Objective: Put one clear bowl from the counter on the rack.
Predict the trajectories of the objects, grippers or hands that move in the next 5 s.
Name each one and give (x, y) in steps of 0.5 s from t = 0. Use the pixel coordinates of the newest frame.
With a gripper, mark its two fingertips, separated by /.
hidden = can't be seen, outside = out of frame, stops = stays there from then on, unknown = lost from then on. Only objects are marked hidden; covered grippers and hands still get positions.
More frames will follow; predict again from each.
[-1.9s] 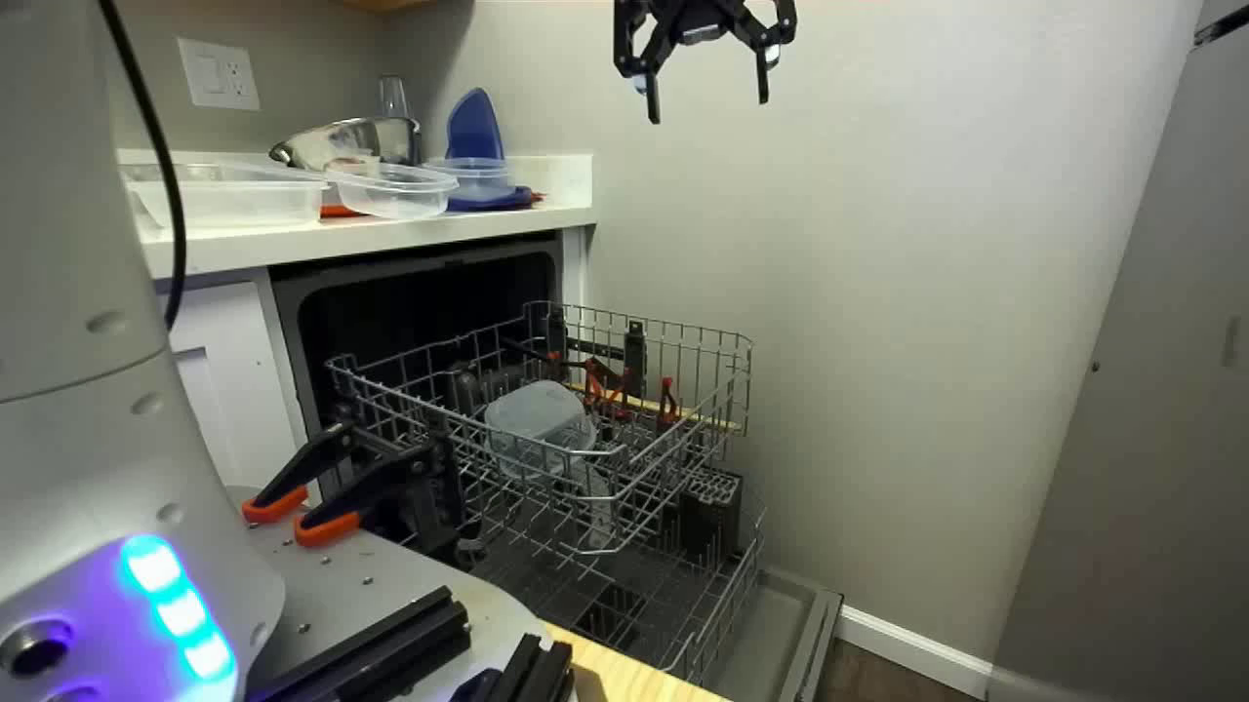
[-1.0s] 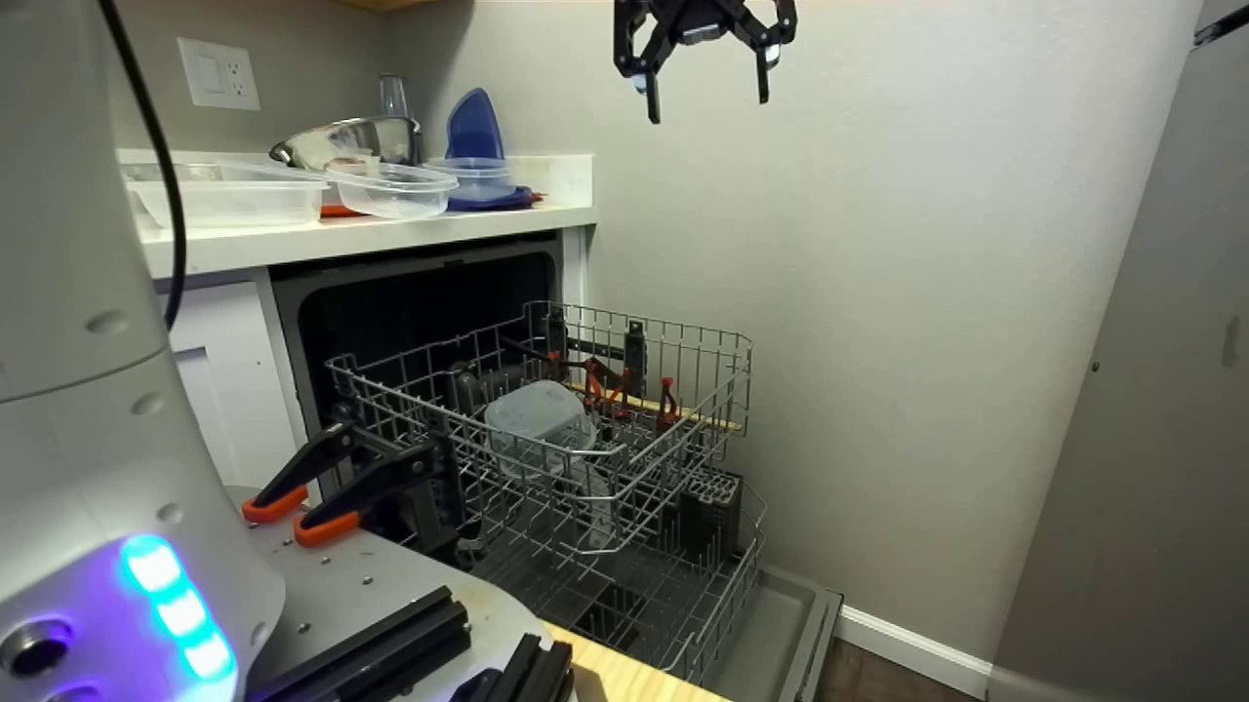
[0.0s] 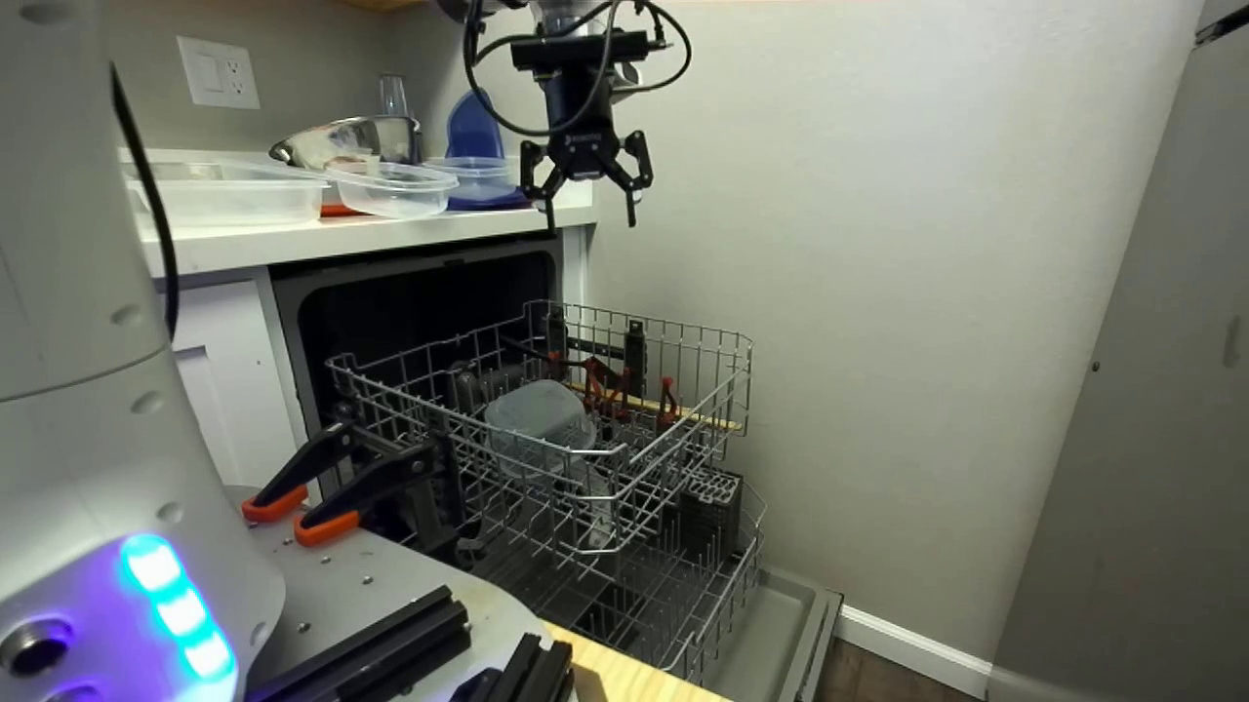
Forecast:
gripper: (630, 226)/(558, 235) (590, 249)/(531, 240) (574, 230)/(530, 206) (568, 201)/(529, 174) (552, 197)/(515, 170) (553, 197)/(515, 170) (551, 204)/(514, 176) (551, 214)/(520, 182) (533, 217)/(503, 185) (530, 193)/(500, 161) (529, 199)/(498, 167)

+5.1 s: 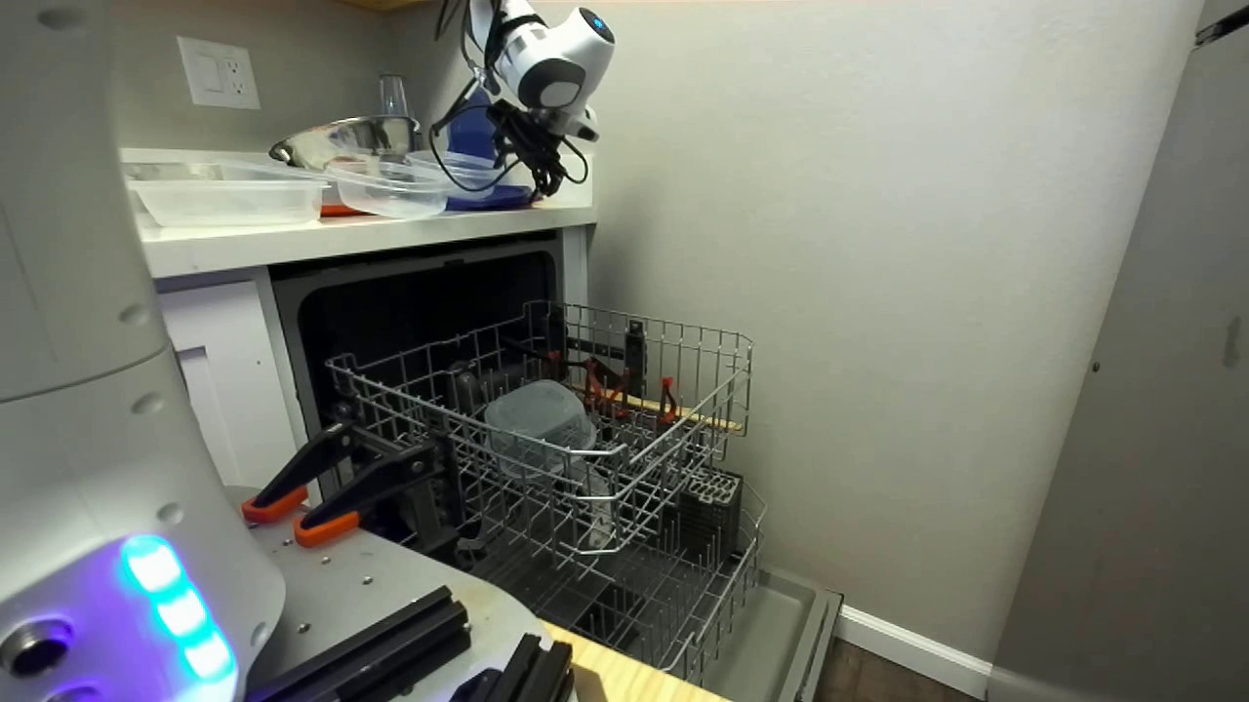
clear plastic bowl: (453, 174) (456, 179) (457, 180) (457, 181) (465, 177) (457, 152) (469, 113) (504, 107) (540, 122) (573, 176) (607, 230)
gripper: (530, 200)/(499, 169) (529, 203)/(496, 173) (520, 203)/(486, 178) (510, 190)/(491, 179) (507, 183)/(504, 181) (499, 160)/(496, 158) (516, 104)/(513, 104) (543, 88)/(539, 89) (582, 70)/(579, 72) (646, 123)/(643, 126) (662, 191)/(659, 194)

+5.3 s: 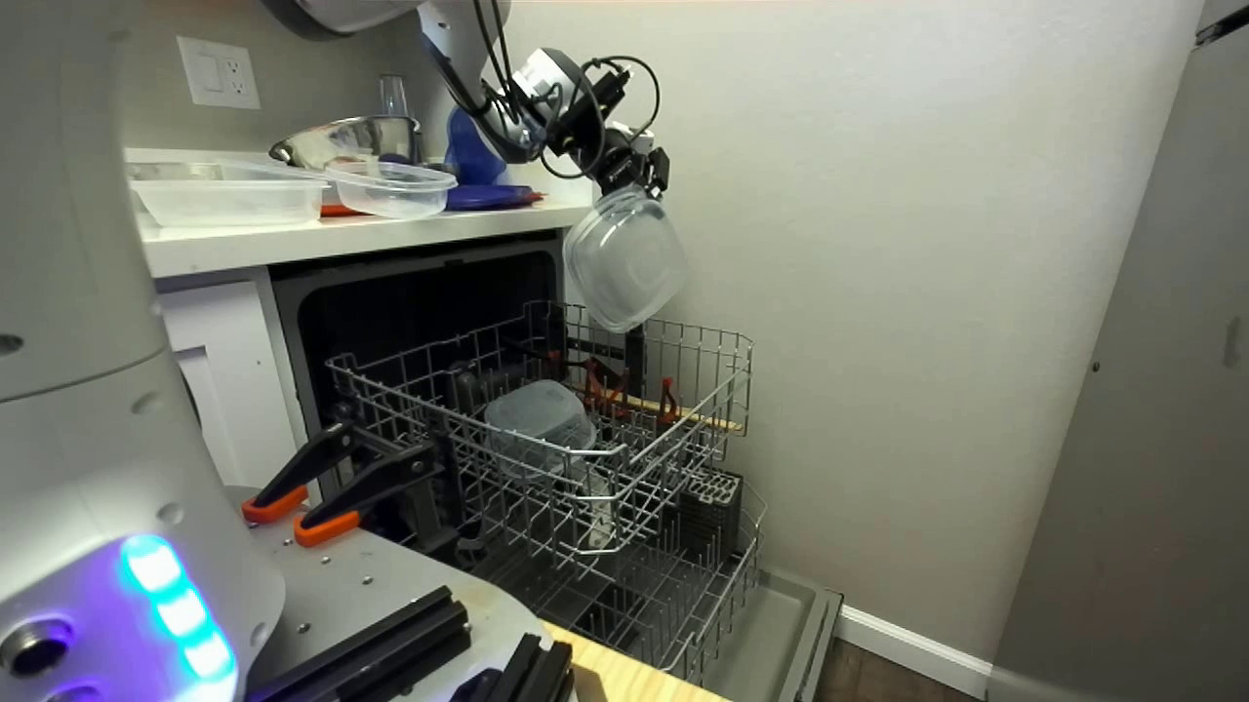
clear plastic bowl: (624, 259) (622, 269) (621, 269) (624, 290) (611, 297) (591, 299) (587, 313) (583, 327) (573, 331) (548, 308) (547, 308)
gripper: (663, 212)/(660, 215) (659, 220)/(656, 223) (660, 220)/(656, 223) (676, 251)/(673, 253) (651, 270)/(647, 271) (640, 277)/(637, 278) (642, 288)/(639, 290) (657, 320)/(653, 322) (623, 291)/(619, 292) (608, 278)/(604, 279) (607, 279)/(603, 281)

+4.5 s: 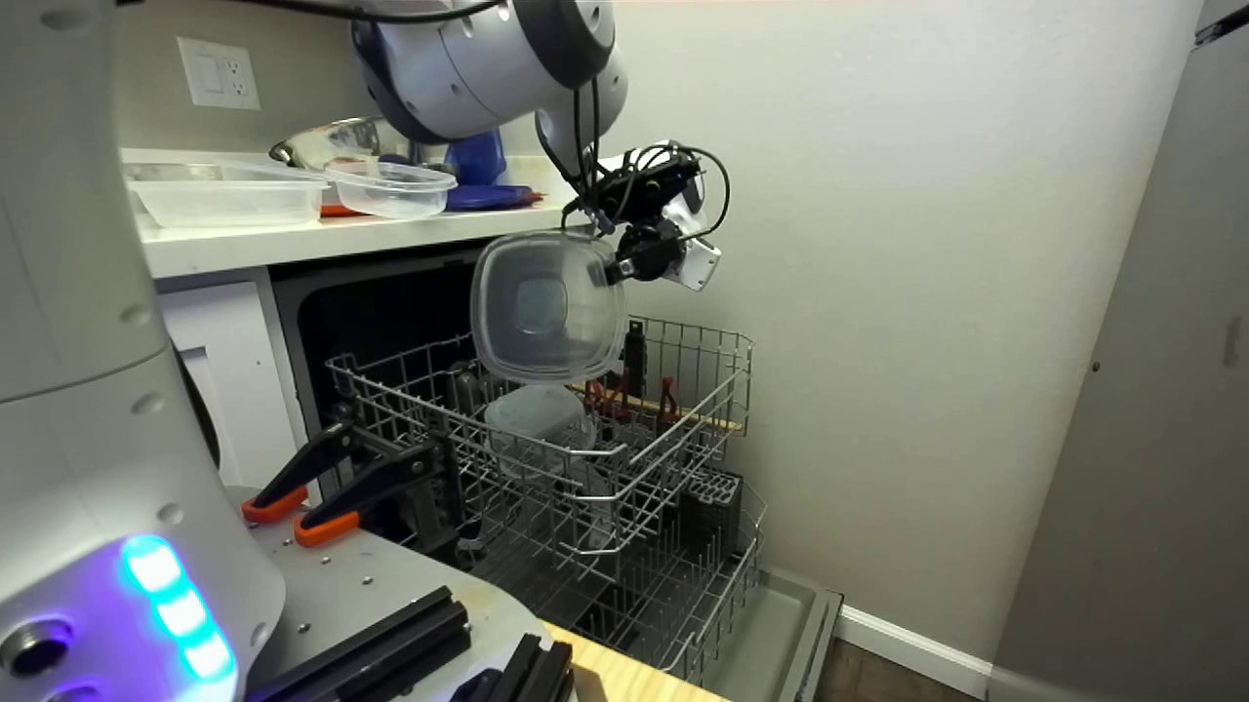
clear plastic bowl: (548, 308) (547, 308) (545, 320) (541, 360) (544, 363) (564, 347) (560, 366) (550, 394) (554, 422) (559, 446) (560, 465)
gripper: (609, 277)/(604, 278) (607, 279)/(603, 281) (606, 287)/(601, 288) (601, 335)/(597, 337) (608, 348)/(604, 349) (619, 327)/(615, 327) (607, 365)/(603, 365) (596, 383)/(593, 383) (593, 397)/(590, 398) (600, 415)/(598, 416) (609, 420)/(600, 425)

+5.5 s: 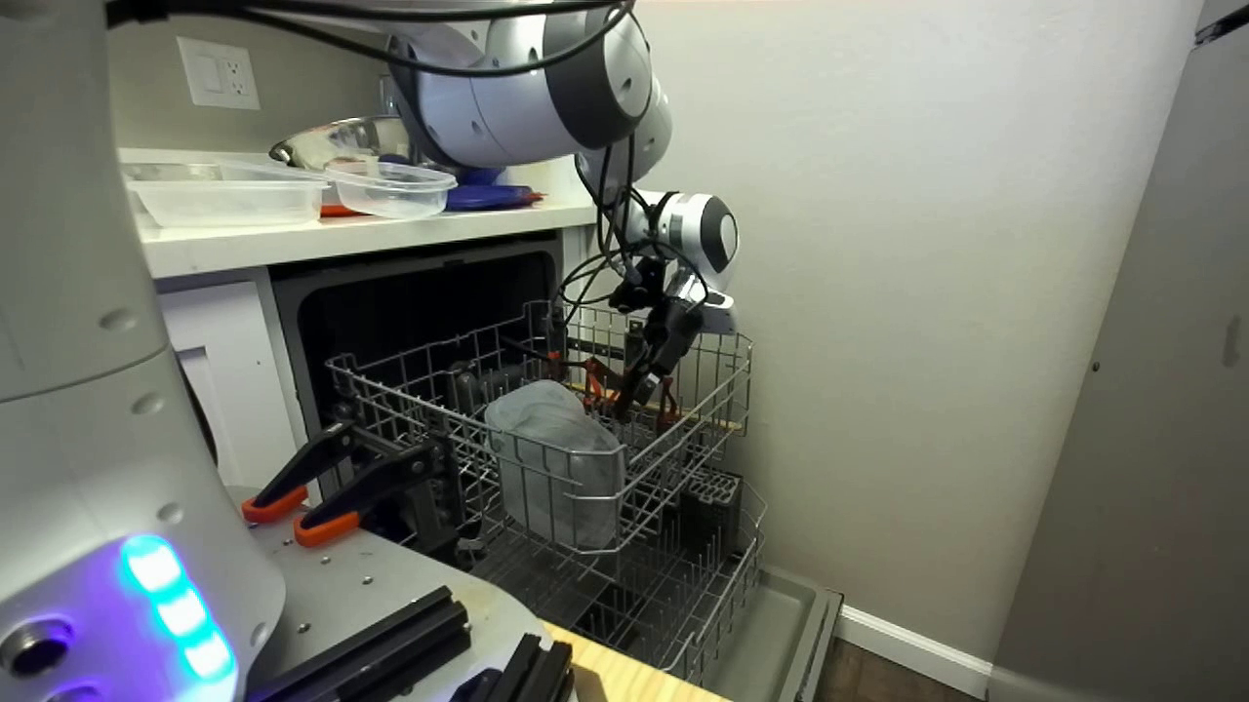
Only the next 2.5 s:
gripper: (639, 402)/(620, 415) (649, 389)/(627, 401) (629, 374)/(606, 387) (600, 340)/(573, 358) (600, 337)/(564, 351) (603, 337)/(565, 349)

